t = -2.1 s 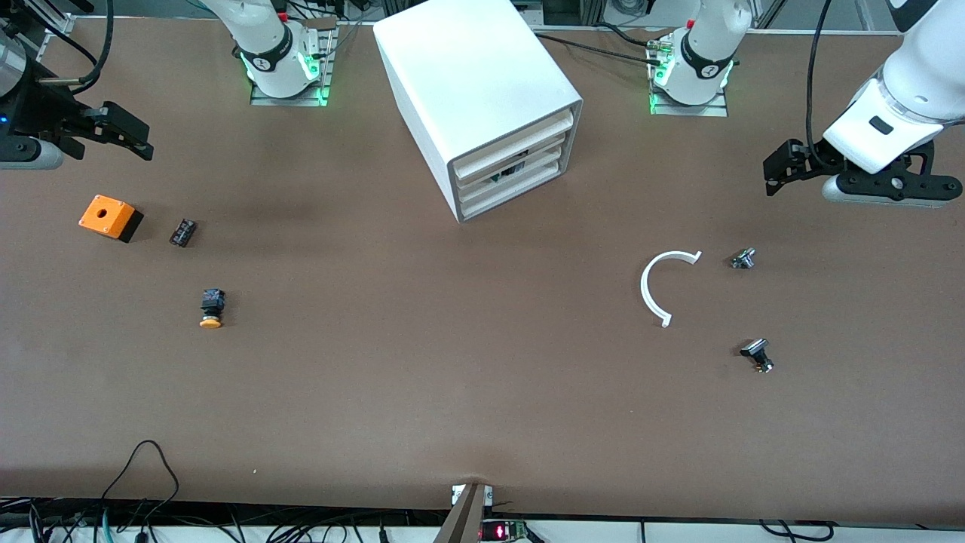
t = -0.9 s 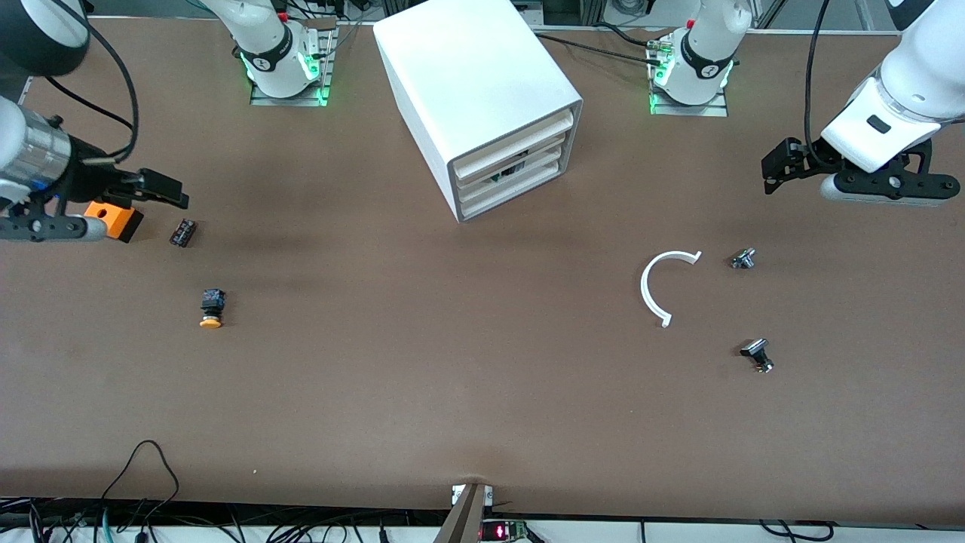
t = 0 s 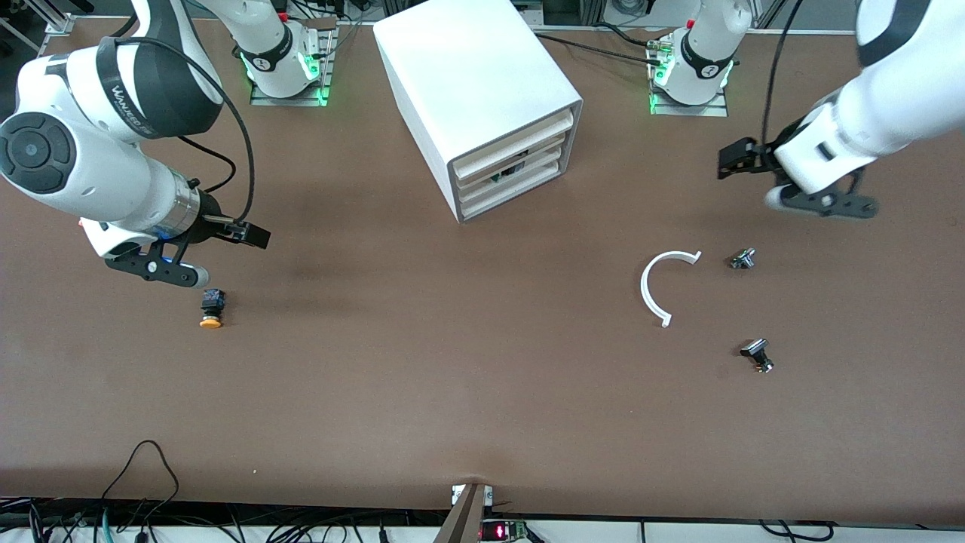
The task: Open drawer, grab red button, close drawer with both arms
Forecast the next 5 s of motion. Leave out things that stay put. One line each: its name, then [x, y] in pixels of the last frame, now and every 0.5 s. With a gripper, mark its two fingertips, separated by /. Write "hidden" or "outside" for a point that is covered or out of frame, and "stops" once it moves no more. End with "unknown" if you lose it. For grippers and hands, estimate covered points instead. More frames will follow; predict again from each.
white drawer: [496, 124] [496, 124] [496, 124] [496, 124] [496, 124] [496, 124] [496, 124] [501, 134] [509, 149] [517, 164] [525, 179]
red push button: hidden hidden hidden hidden hidden hidden hidden [517, 163] [524, 173] [534, 188] [544, 203]
robot's left gripper: [718, 174]/[771, 182] [612, 169]/[649, 188] [574, 171]/[585, 190] [564, 160]/[569, 176] [541, 148]/[545, 162] [538, 143]/[540, 154] [530, 142]/[530, 145] [532, 148]/[533, 151] [562, 189]/[563, 192] [568, 200]/[570, 208] [599, 202]/[615, 227]
robot's right gripper: [213, 230]/[262, 243] [228, 243]/[276, 255] [265, 232]/[309, 252] [267, 231]/[312, 251] [268, 230]/[313, 251] [269, 230]/[314, 251] [298, 220]/[340, 247] [354, 223]/[386, 259] [392, 230]/[423, 266] [425, 230]/[456, 264] [482, 200]/[514, 232]

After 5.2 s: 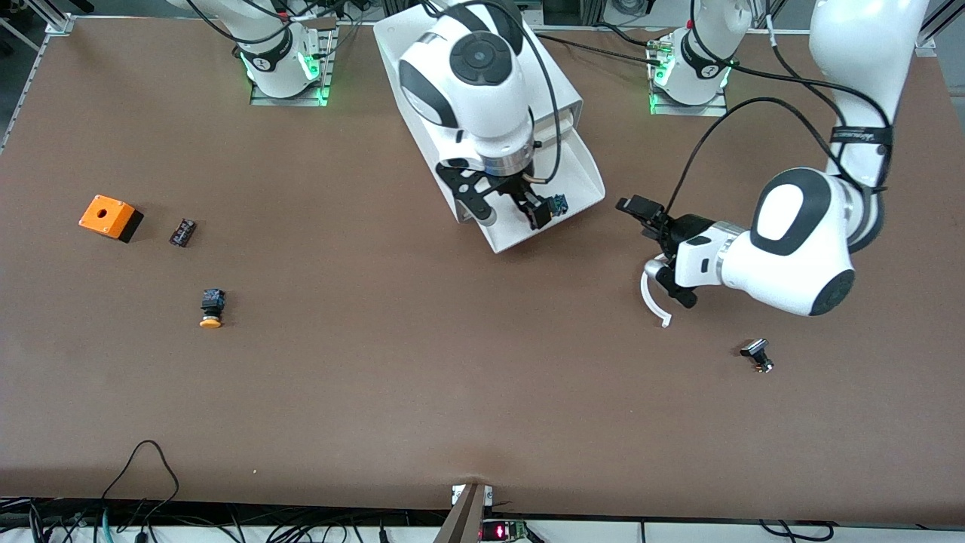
white drawer: [528, 184] [528, 184] [528, 184] [528, 184] [528, 184] [528, 184] [528, 184] [523, 175] [506, 143] [496, 124] [496, 124]
red push button: [547, 208] [547, 208] [547, 208] [547, 208] [516, 220] [426, 264] [337, 306] [279, 318] [260, 315] stops
robot's left gripper: [617, 204]/[640, 228] [690, 216]/[735, 236] [720, 228]/[779, 250] [723, 232]/[784, 251] [675, 249]/[730, 257] [623, 270]/[672, 266] [566, 264]/[605, 249] [534, 237]/[569, 219] [507, 206]/[542, 187] [494, 187]/[528, 168] [493, 181]/[527, 163]
robot's right gripper: [503, 194]/[533, 226] [533, 191]/[559, 222] [541, 190]/[562, 215] [546, 197]/[558, 211] [517, 207]/[532, 222] [431, 246]/[452, 252] [323, 295]/[345, 294] [264, 315]/[283, 311] [250, 308]/[268, 304] [240, 307]/[268, 302] [216, 311]/[259, 302]

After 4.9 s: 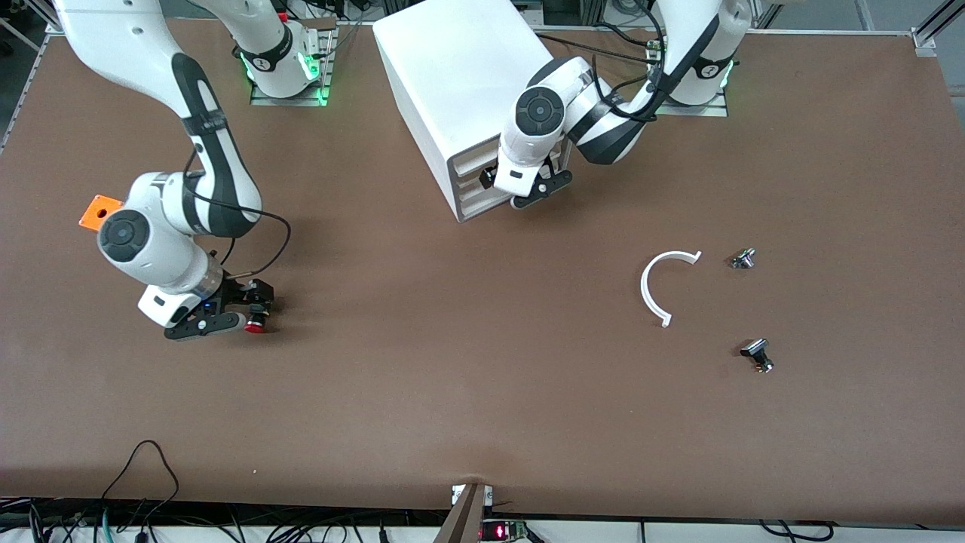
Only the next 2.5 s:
robot's left gripper: [493, 182]/[527, 164] [495, 186]/[531, 167] [548, 213]/[591, 194] [646, 224]/[698, 216] [728, 204]/[784, 208] [765, 204]/[825, 208]
robot's right gripper: [223, 313]/[265, 305] [184, 291]/[234, 278] [152, 233]/[207, 227] [128, 181]/[185, 184] [97, 165]/[157, 171] [102, 164]/[162, 171]

